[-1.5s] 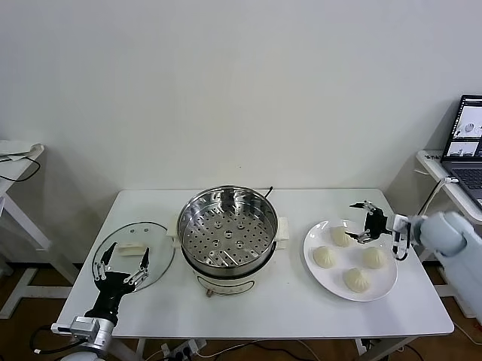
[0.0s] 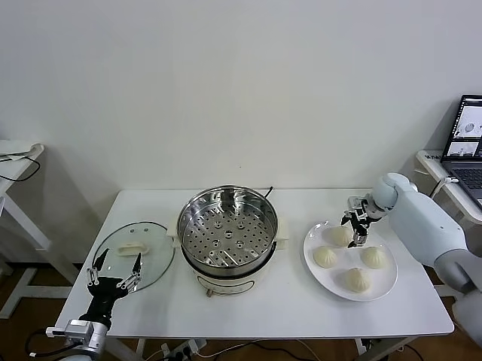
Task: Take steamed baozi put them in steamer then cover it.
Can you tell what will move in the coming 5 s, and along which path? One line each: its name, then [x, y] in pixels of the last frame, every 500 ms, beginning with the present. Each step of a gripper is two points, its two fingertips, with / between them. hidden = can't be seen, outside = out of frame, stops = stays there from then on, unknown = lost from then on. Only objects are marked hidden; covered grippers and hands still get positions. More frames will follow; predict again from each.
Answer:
white baozi: [342, 236] [341, 235] [343, 219] [319, 194] [285, 188] [255, 196] [231, 204] [229, 209] stops
robot's left gripper: [106, 249]/[140, 253] [106, 249]/[140, 253] [107, 249]/[141, 254] [103, 249]/[137, 253] [96, 249]/[130, 253] [91, 249]/[125, 253] [88, 250]/[123, 254] [87, 252]/[122, 255] [87, 253]/[123, 257] [92, 251]/[129, 255] [96, 250]/[132, 255]
robot's right gripper: [345, 224]/[351, 246] [345, 226]/[350, 244] [346, 206]/[355, 225] [308, 177]/[327, 192] [254, 180]/[277, 186] [229, 193]/[251, 196] [225, 202]/[246, 206] [220, 202]/[247, 208] [251, 181]/[277, 194] [318, 204]/[335, 228] [330, 230]/[341, 255]

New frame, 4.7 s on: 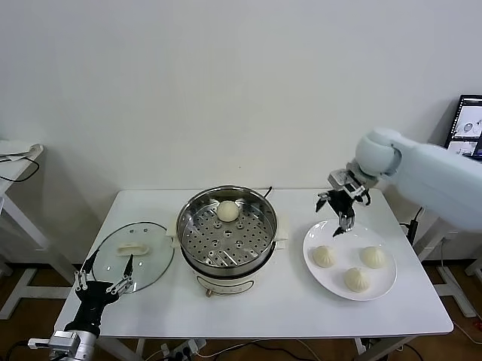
white baozi: [325, 256] [325, 256] [325, 256] [325, 254] [327, 242] [329, 230] [299, 217] [252, 209] [223, 218] [207, 230] [207, 235]
robot's left gripper: [95, 250]/[131, 255] [97, 250]/[133, 254] [98, 251]/[133, 255] [98, 251]/[133, 255] [98, 250]/[133, 255] [99, 248]/[135, 253] [97, 246]/[133, 251] [90, 244]/[127, 249] [85, 244]/[122, 249] stops
robot's right gripper: [325, 217]/[339, 241] [330, 236]/[339, 260] [325, 243]/[333, 267] [324, 246]/[330, 265] [331, 244]/[336, 263] [335, 221]/[340, 241] [301, 199]/[305, 221] [241, 198]/[245, 220] [212, 206]/[215, 227] [210, 217]/[212, 239] [221, 209]/[224, 235]

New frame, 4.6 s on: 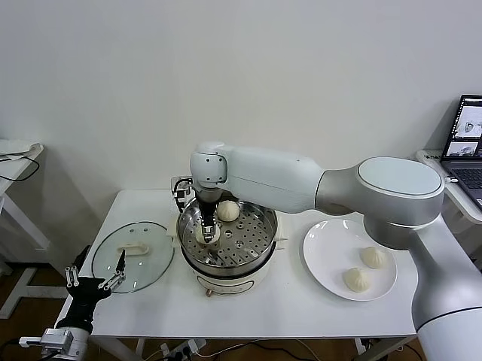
white baozi: [357, 280] [357, 280] [357, 280] [357, 280] [357, 280] [357, 280] [355, 277] [337, 245] [318, 213] [298, 184] [257, 197]
robot's left gripper: [86, 246]/[124, 250] [87, 246]/[125, 250] [90, 246]/[128, 251] [93, 247]/[130, 251] [95, 247]/[132, 251] [97, 248]/[134, 252] [98, 247]/[135, 252] [98, 246]/[135, 251] [99, 243]/[136, 249] [97, 244]/[134, 249] [94, 246]/[131, 251]
robot's right gripper: [209, 216]/[212, 241] [236, 203]/[241, 230] [318, 218]/[328, 246] [355, 249]/[367, 276] [359, 262]/[371, 289] [357, 267]/[367, 292] [357, 269]/[365, 289] [363, 247]/[372, 267] [341, 194]/[355, 214] [285, 175]/[306, 188] [243, 193]/[265, 198]

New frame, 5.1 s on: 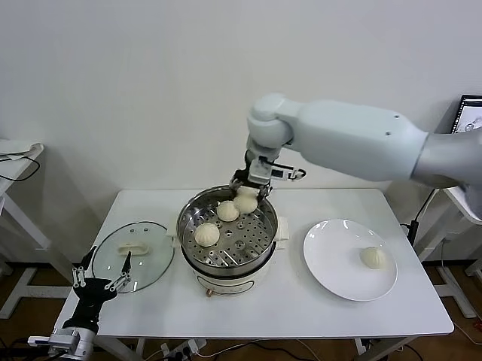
white baozi: [246, 201] [236, 226] [230, 246] [230, 252] stops
robot's right gripper: [236, 200]/[259, 205] [224, 226]/[248, 228] [223, 246]/[247, 247] [222, 251]/[246, 251] [220, 240]/[251, 243] [275, 201]/[300, 220] [347, 212]/[361, 238] [374, 231]/[382, 256] [377, 241]/[384, 266] [377, 244]/[384, 269] [377, 246]/[383, 267]

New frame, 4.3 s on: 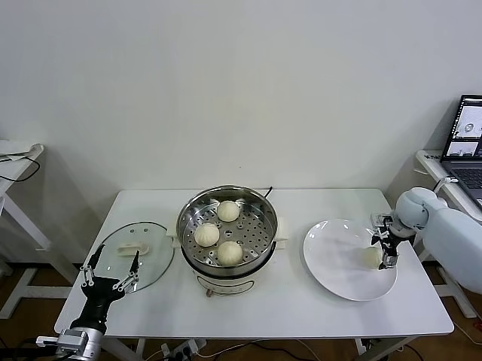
white baozi: [374, 257] [374, 256] [374, 256] [356, 233] [332, 214] [279, 211] [253, 217] [249, 225] [252, 229] stops
robot's right gripper: [377, 244]/[383, 269] [377, 246]/[383, 268] [378, 245]/[384, 265] [373, 220]/[378, 243] [335, 200]/[340, 224] [284, 198]/[289, 222] [253, 205]/[259, 228] [253, 213]/[258, 234] [257, 217]/[262, 238] [257, 218]/[262, 239] [258, 204]/[263, 229]

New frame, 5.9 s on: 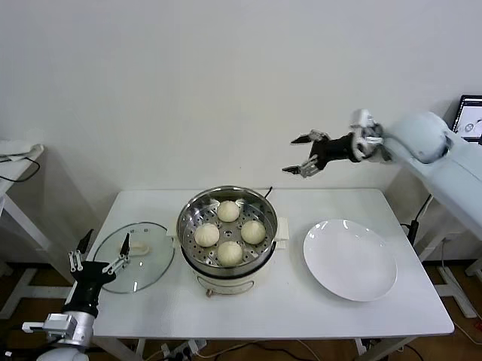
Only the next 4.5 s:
robot's left gripper: [89, 230]/[127, 234] [90, 225]/[128, 229] [93, 227]/[130, 232] [95, 239]/[128, 250] [109, 251]/[128, 268] [118, 248]/[128, 266] [123, 237]/[131, 254] [128, 230]/[136, 248] [129, 225]/[137, 242] [133, 227]/[137, 237]
robot's right gripper: [299, 140]/[288, 167] [356, 126]/[328, 141] [379, 182]/[347, 185] [383, 219]/[351, 218] [382, 229]/[351, 226] [382, 232]/[351, 228] [381, 234]/[350, 231] [380, 237]/[349, 234] [377, 239]/[346, 237] [374, 241]/[344, 239]

